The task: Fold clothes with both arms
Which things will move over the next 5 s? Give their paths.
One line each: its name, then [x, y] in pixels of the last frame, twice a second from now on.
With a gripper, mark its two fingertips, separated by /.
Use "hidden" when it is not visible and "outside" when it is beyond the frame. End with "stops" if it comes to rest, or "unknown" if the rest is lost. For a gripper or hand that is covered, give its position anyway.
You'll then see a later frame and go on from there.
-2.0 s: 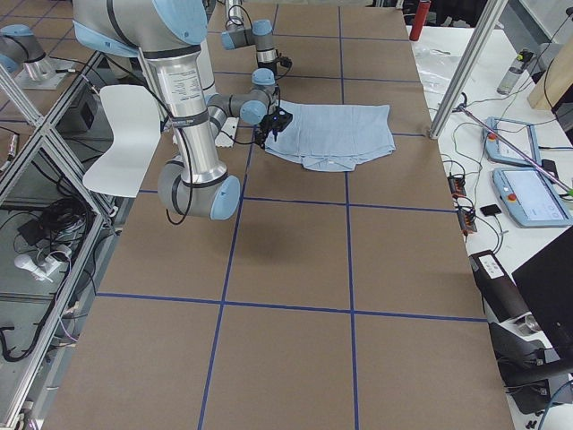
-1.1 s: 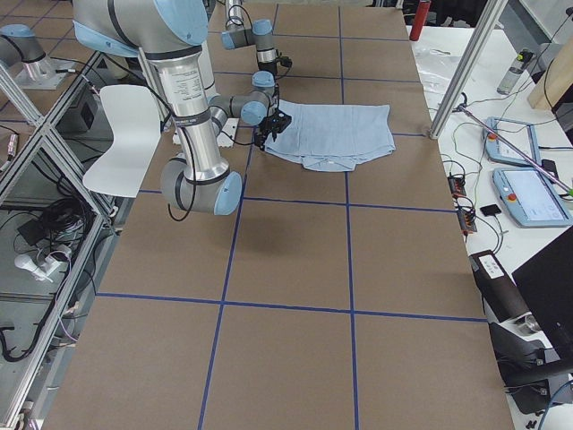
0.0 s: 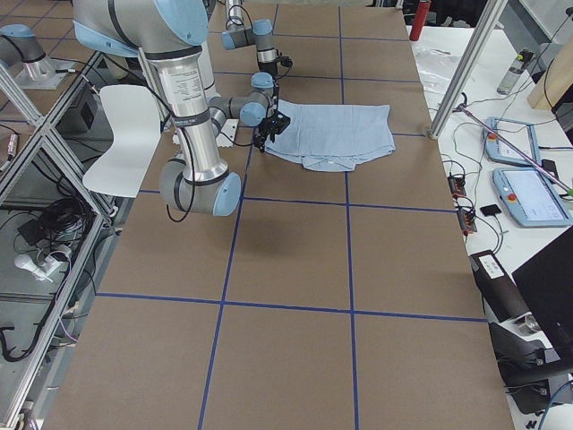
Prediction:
light blue shirt: [331, 135] [331, 135] [331, 135] [330, 135] [324, 134] [318, 132] [314, 132] [311, 132] [308, 133] [312, 133] [317, 133]
robot's left gripper: [274, 105]/[274, 105] [274, 104]/[274, 105] [274, 104]/[274, 105] [274, 105]/[274, 105] [273, 102]/[273, 102] [264, 90]/[264, 90] [255, 74]/[256, 74] [256, 72]/[257, 72] [284, 72]/[285, 72] [310, 76]/[310, 76] [331, 85]/[332, 85]
robot's right gripper: [272, 140]/[262, 151] [270, 143]/[264, 149] [269, 142]/[266, 146] [269, 139]/[269, 139] [269, 134]/[269, 134] [261, 121]/[261, 121] [253, 99]/[253, 100] [264, 97]/[264, 97] [289, 103]/[289, 103] [316, 112]/[315, 112] [339, 120]/[339, 120]

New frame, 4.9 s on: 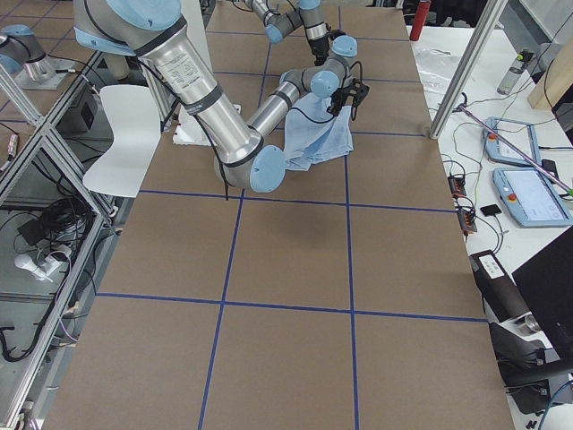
robot's left gripper: [328, 84]/[329, 84] [343, 90]/[343, 90] [346, 92]/[347, 92] [345, 87]/[353, 87] [341, 72]/[349, 74] [336, 48]/[339, 50] [334, 18]/[333, 23] [325, 2]/[319, 9] outside/[317, 0] outside outside
robot's right gripper: [336, 118]/[336, 118] [350, 124]/[350, 124] [353, 125]/[353, 126] [366, 114]/[357, 127] [367, 114]/[359, 132] [372, 166]/[372, 187] [357, 227]/[364, 253] [330, 271]/[337, 300] [316, 272]/[321, 303] [312, 275]/[316, 305] [313, 274]/[315, 304]

